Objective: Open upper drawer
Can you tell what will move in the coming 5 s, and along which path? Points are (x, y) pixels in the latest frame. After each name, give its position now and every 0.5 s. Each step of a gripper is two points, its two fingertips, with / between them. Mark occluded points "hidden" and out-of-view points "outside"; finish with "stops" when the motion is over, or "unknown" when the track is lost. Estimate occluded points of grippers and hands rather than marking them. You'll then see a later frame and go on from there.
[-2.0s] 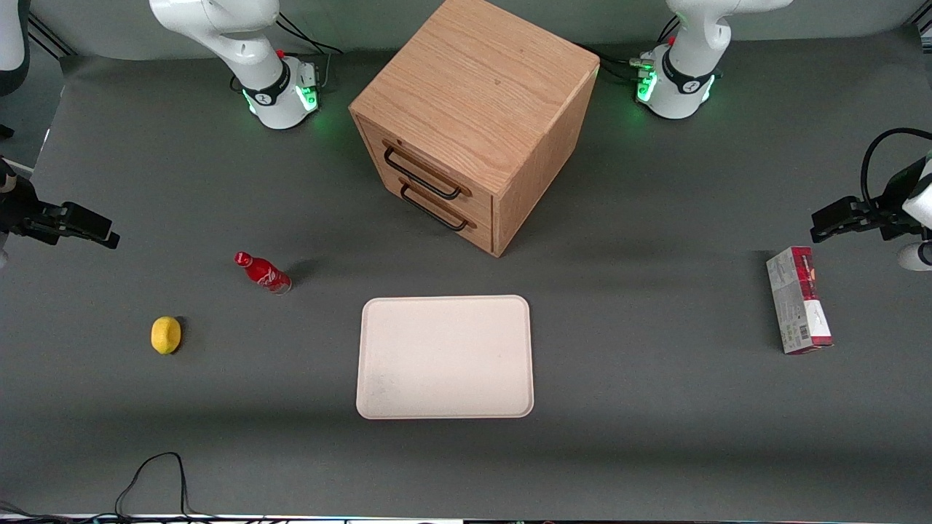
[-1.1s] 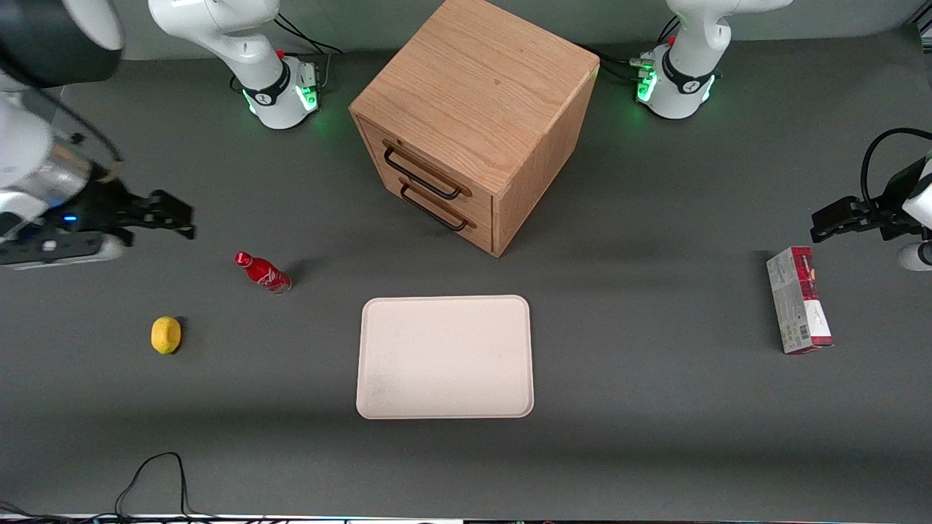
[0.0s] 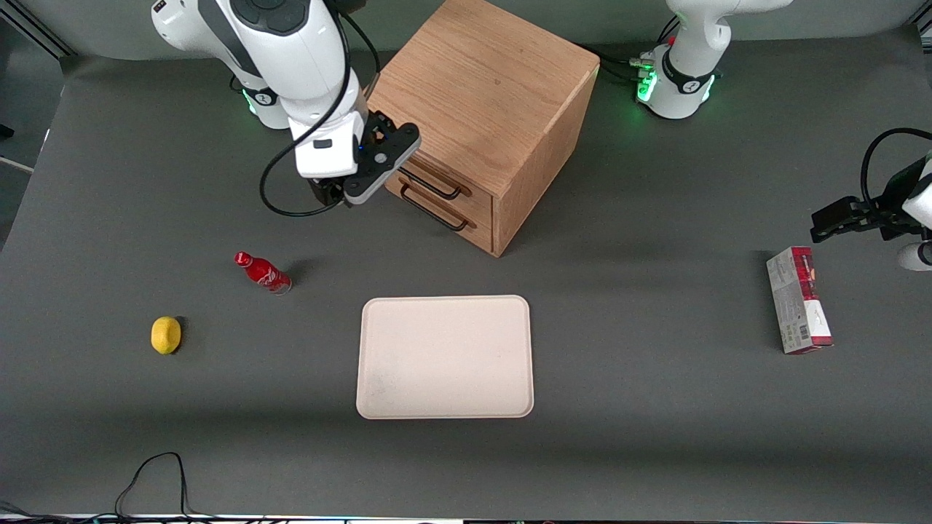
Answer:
wooden upper drawer: (462, 127) (462, 127) (462, 127) (462, 127) (462, 127) (462, 127) (462, 127) (462, 127) (462, 127) (457, 132) (448, 143)
gripper: (348, 202)/(386, 165) (378, 194)/(407, 152) (374, 199)/(400, 155) (378, 201)/(405, 159) (389, 204)/(415, 164) (389, 212)/(415, 174) (391, 210)/(417, 172) (390, 214)/(415, 177) (398, 219)/(422, 182) (398, 221)/(422, 184) (380, 237)/(407, 201)

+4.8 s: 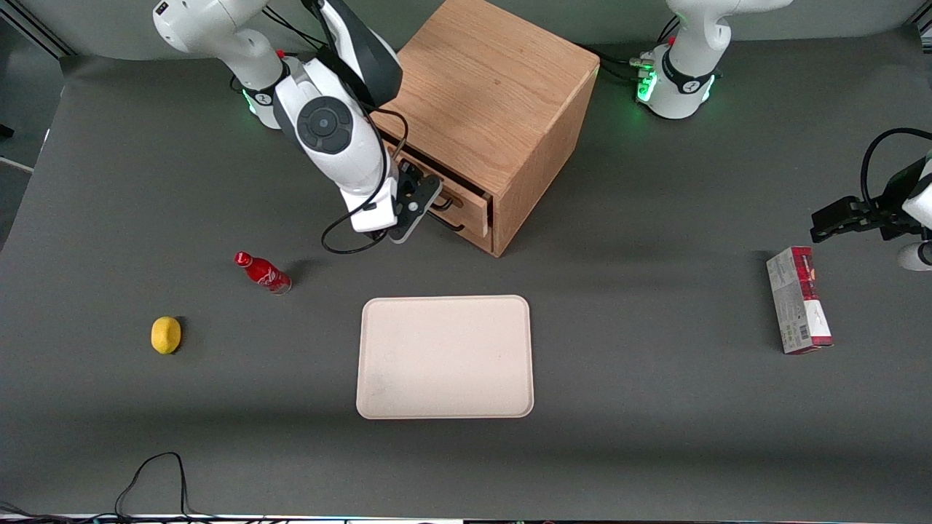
wooden upper drawer: (454, 135) (442, 151) (429, 168) (419, 180) (411, 192) (404, 202) (397, 211) (390, 219) stops
gripper: (388, 230)/(414, 194) (371, 246)/(399, 211) (356, 268)/(385, 233) (347, 281)/(378, 246) (329, 296)/(360, 260) (321, 305)/(353, 269) (302, 319)/(335, 283) (295, 324)/(328, 288) (289, 325)/(324, 287) (248, 320)/(289, 281) (157, 269)/(213, 247)

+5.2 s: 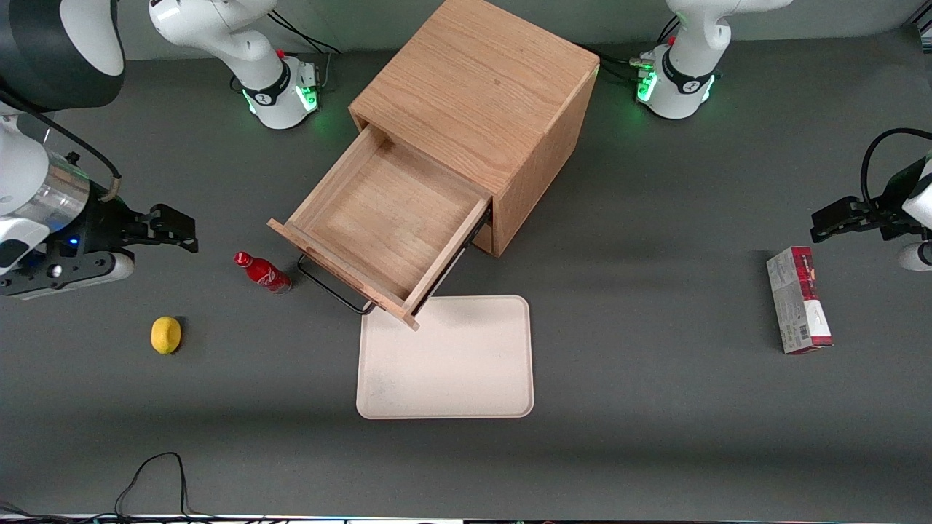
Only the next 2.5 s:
gripper: (134, 260)/(193, 247) (74, 251)/(132, 245) (45, 239)/(101, 235) (58, 235)/(116, 231) stops

